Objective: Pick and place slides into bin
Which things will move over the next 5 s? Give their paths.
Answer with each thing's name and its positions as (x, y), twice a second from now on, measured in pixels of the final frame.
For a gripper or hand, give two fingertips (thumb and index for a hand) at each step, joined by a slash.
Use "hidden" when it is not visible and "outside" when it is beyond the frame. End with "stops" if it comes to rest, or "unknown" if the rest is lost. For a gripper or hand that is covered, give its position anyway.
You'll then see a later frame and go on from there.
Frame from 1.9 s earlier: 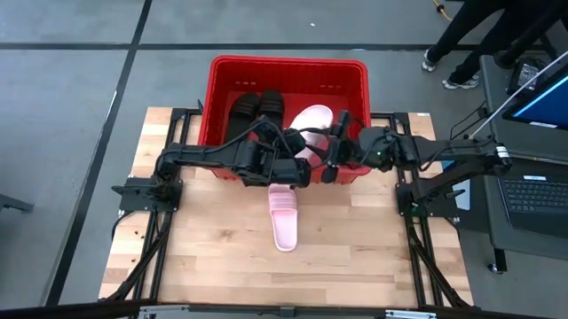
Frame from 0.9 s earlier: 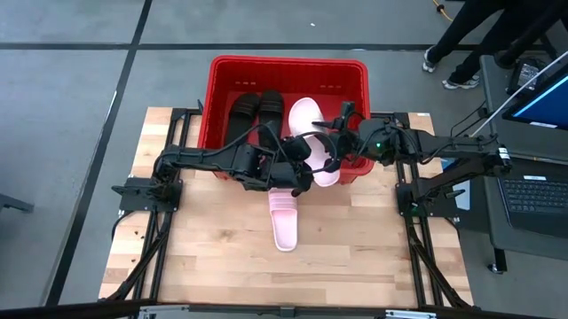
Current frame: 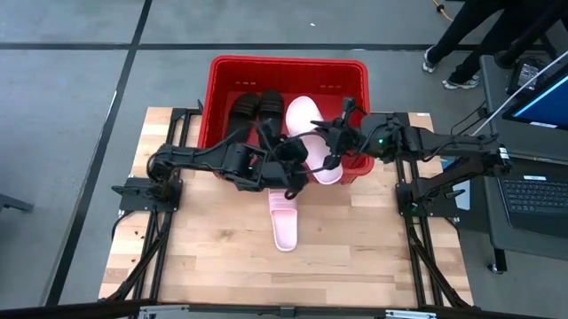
pink slide sandal: (314, 140) (315, 127) (306, 115) (297, 105) (294, 102) (299, 101) (298, 110) (298, 113) stops
human hand: outside outside outside outside (334, 315)/(340, 306) (332, 303)/(340, 291) (329, 299)/(338, 286) (329, 298)/(338, 284) stops
robot's left gripper: (298, 137)/(300, 141) (262, 119)/(267, 125) (229, 121)/(229, 121) (213, 135)/(214, 135) (207, 141)/(207, 141) (203, 141)/(203, 141) stops
robot's right gripper: (311, 123)/(311, 122) (316, 107)/(316, 106) (309, 96)/(310, 95) (298, 85)/(298, 84) (295, 84)/(296, 83) (300, 84)/(301, 84) (300, 92)/(301, 92) (300, 97)/(301, 97) (300, 100)/(300, 99) (302, 102)/(303, 100) (303, 105)/(304, 104)

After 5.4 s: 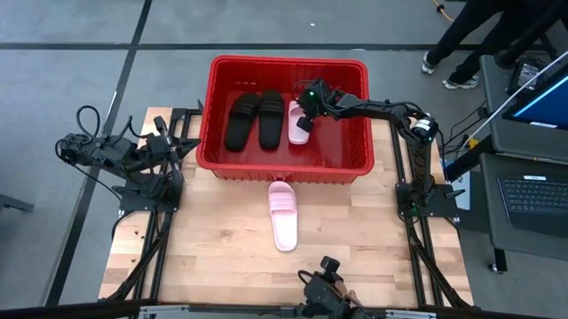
human hand: (329, 297)/(337, 283) (331, 297)/(339, 283) (332, 300)/(341, 286) (332, 305)/(341, 294) outside outside outside outside outside outside outside
robot's left gripper: (203, 141)/(203, 141) (203, 143)/(203, 143) (204, 144)/(204, 144) (204, 144)/(204, 144) (203, 144)/(203, 144) (203, 143)/(203, 143) (204, 146)/(204, 146) (204, 146)/(204, 147) (205, 148)/(205, 148) (204, 147)/(204, 147) (206, 156)/(206, 156)
robot's right gripper: (303, 108)/(304, 106) (303, 111)/(305, 108) (303, 116)/(307, 109) (301, 113)/(305, 105) (304, 113)/(304, 113) (296, 153)/(296, 153) (288, 180)/(288, 180) (285, 195)/(285, 195) (292, 206)/(292, 206) (289, 217)/(289, 217) (284, 220)/(285, 217)

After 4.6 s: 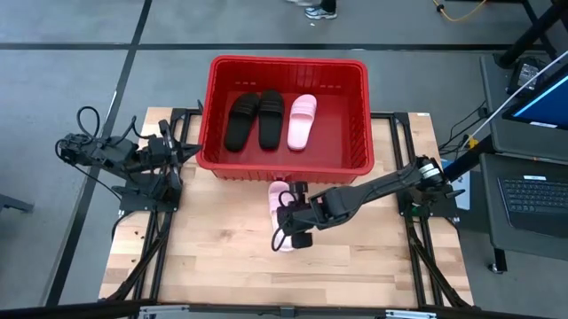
pink slide sandal: (283, 216) (283, 216) (283, 216) (283, 216) (283, 216) (283, 216) (283, 219) (285, 228) (287, 222) (297, 195) (306, 161)
robot's left gripper: (205, 147)/(205, 147) (206, 156)/(206, 156) stops
robot's right gripper: (286, 215)/(286, 214) (283, 223)/(283, 219) (281, 219)/(282, 209) (280, 213)/(282, 204) (280, 214)/(281, 204) (281, 210)/(282, 202) (281, 208)/(281, 207) (286, 217)/(286, 216) (284, 200)/(284, 199) (294, 175)/(294, 175) (307, 145)/(307, 144)

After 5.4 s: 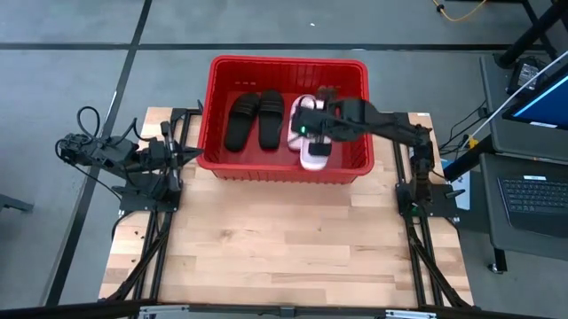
pink slide sandal: (312, 133) (319, 119) (323, 117) (324, 118) (326, 115) (328, 116) stops
human hand: outside outside outside (356, 312)/(366, 302) (358, 303)/(369, 291) (357, 296)/(369, 285) (356, 291)/(366, 278) (355, 291)/(366, 279) (353, 293)/(364, 278) (351, 300)/(361, 284) outside
robot's left gripper: (205, 151)/(205, 151) (204, 146)/(204, 146) (204, 145)/(204, 145) (203, 141)/(203, 141) (201, 137)/(201, 137) (199, 133)/(199, 133) (199, 133)/(199, 133) (199, 133)/(199, 133) (200, 134)/(200, 134) (201, 136)/(201, 136) (200, 148)/(200, 148)
robot's right gripper: (315, 119)/(315, 118) (322, 102)/(322, 101) (321, 109)/(321, 108) (325, 111)/(325, 110) (327, 104)/(327, 104) (328, 108)/(328, 107) (328, 105)/(328, 104) (326, 108)/(327, 104) (325, 115)/(326, 106) (319, 109)/(321, 99) (304, 108)/(304, 107)

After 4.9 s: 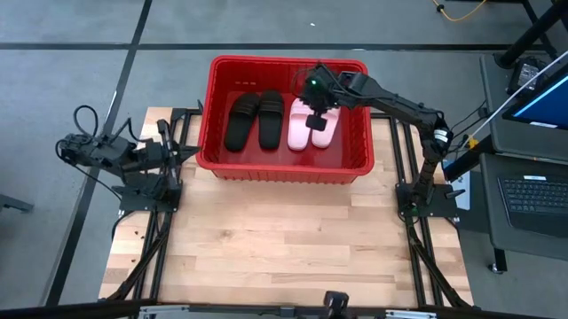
robot's left gripper: (203, 148)/(203, 148) (189, 151)/(189, 151) (198, 164)/(198, 165) (208, 171)/(208, 171) (212, 174)/(212, 174) (212, 171)/(212, 171) (213, 160)/(213, 160) stops
robot's right gripper: (311, 104)/(311, 103) (280, 127)/(280, 127) (263, 154)/(264, 154) (262, 162)/(262, 162) (262, 172)/(262, 172) (260, 189)/(260, 189) (299, 181)/(299, 180) (353, 168)/(353, 168) (356, 175)/(356, 174) (354, 184)/(354, 183) (354, 184)/(354, 184)

